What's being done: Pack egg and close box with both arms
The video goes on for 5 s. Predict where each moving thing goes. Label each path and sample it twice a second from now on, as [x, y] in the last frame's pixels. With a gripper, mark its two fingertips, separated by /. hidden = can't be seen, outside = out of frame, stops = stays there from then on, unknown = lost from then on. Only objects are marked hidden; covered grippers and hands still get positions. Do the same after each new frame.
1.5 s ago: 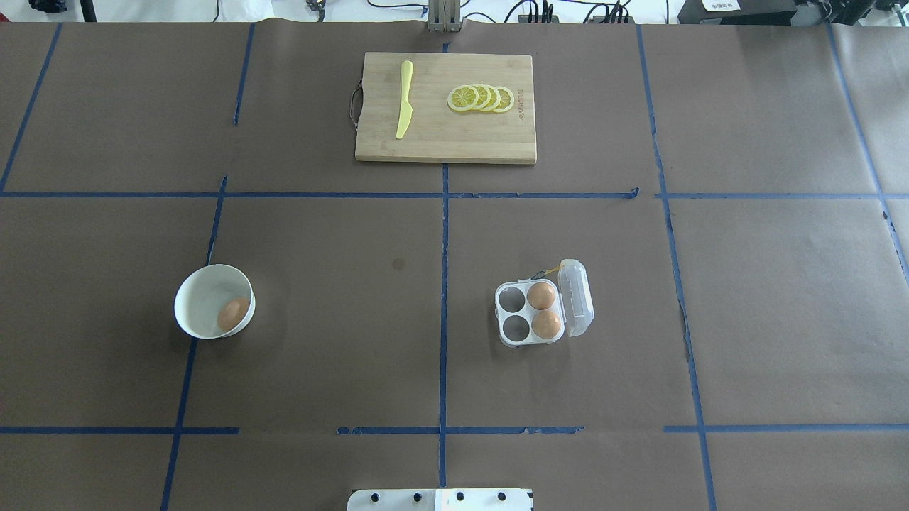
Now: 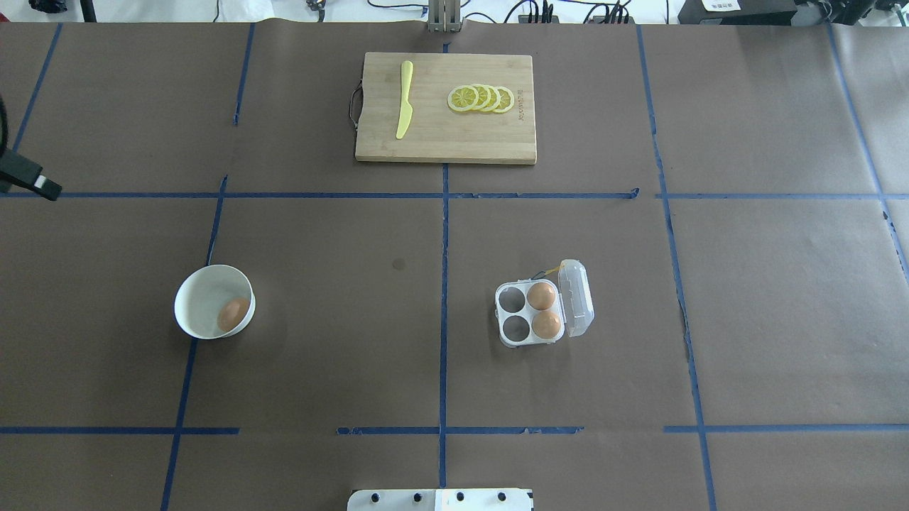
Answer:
robot's left gripper: [11, 187]/[55, 195] [126, 207]/[173, 219] [163, 244]/[197, 256] [191, 283]/[219, 296] [199, 299]/[226, 312] [203, 308]/[230, 321] [211, 311]/[235, 324] [222, 316]/[244, 328] [226, 316]/[246, 327] [225, 314]/[244, 325] [213, 308]/[232, 319]

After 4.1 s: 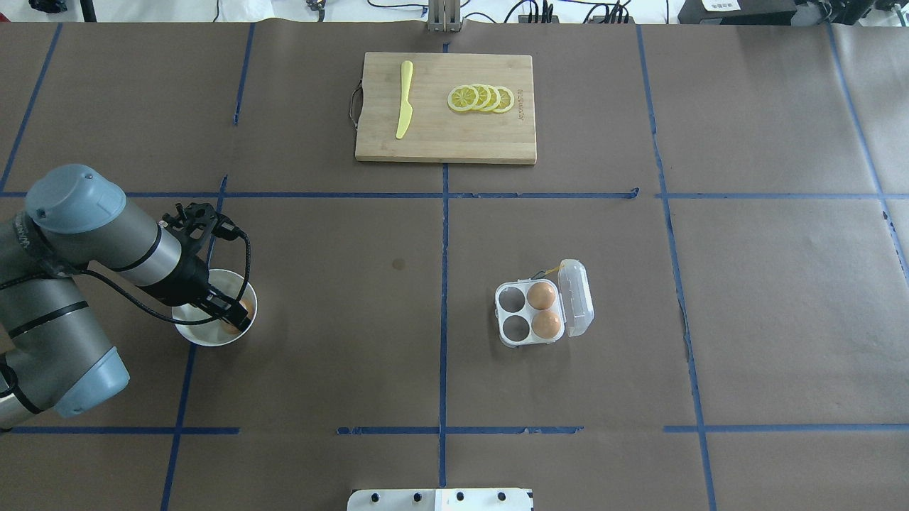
brown egg: [236, 318] [232, 316] [220, 304] [214, 292] [278, 263] [389, 279] [496, 296] [533, 298] [534, 307] [533, 314] [530, 320]
robot's left gripper: [227, 316]/[247, 326] [223, 313]/[242, 324] [209, 305]/[229, 315] [205, 292]/[225, 302] [261, 264]/[281, 273] [377, 280]/[401, 287] [480, 301]/[506, 308] [516, 295]/[544, 302] [519, 298]/[547, 306] [520, 313]/[547, 321] [518, 311]/[545, 318]

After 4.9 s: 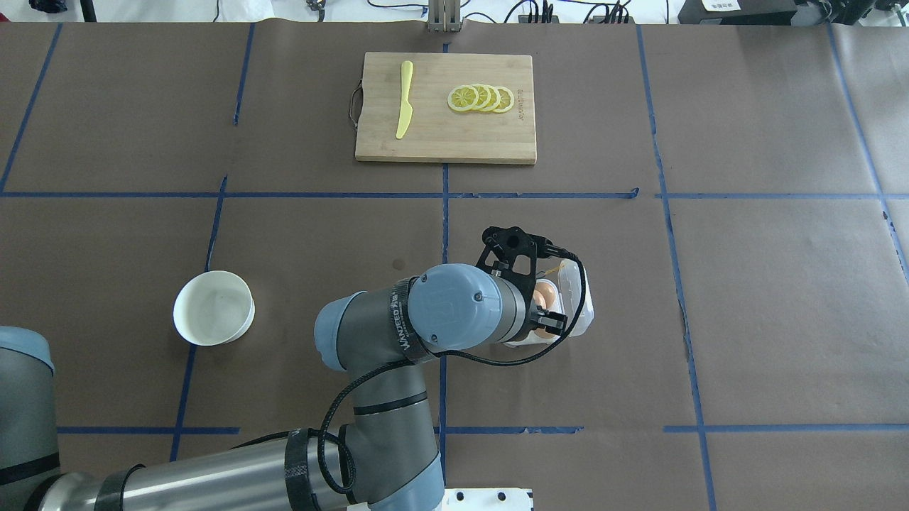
robot's left gripper: [519, 311]/[546, 319] [515, 311]/[542, 318] [507, 310]/[544, 320] [501, 307]/[548, 320] [477, 279]/[524, 295] [428, 222]/[472, 239] [360, 162]/[402, 181] [333, 146]/[373, 166] [329, 145]/[370, 164] [298, 155]/[338, 176] [201, 176]/[233, 203]
robot's right gripper: outside outside outside outside [882, 170]/outside [742, 200]/[787, 212] [657, 257]/[701, 270] [571, 292]/[616, 306] [517, 288]/[567, 304] [554, 280]/[604, 297] [652, 240]/[702, 258]

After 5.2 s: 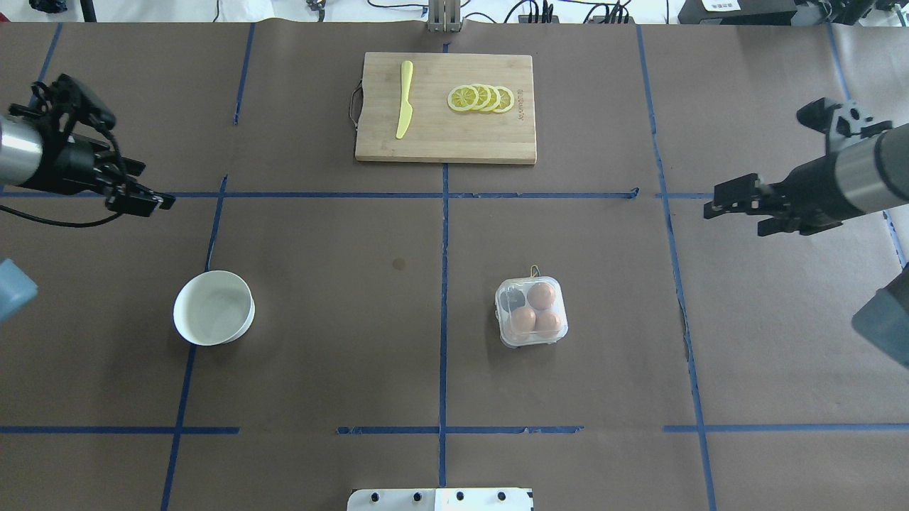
robot's left gripper: [146, 171]/[174, 202] [1, 131]/[24, 169] outside outside outside outside outside outside outside outside outside
robot's right gripper: [709, 215]/[760, 231] [846, 172]/[895, 182] outside outside outside outside outside outside stops

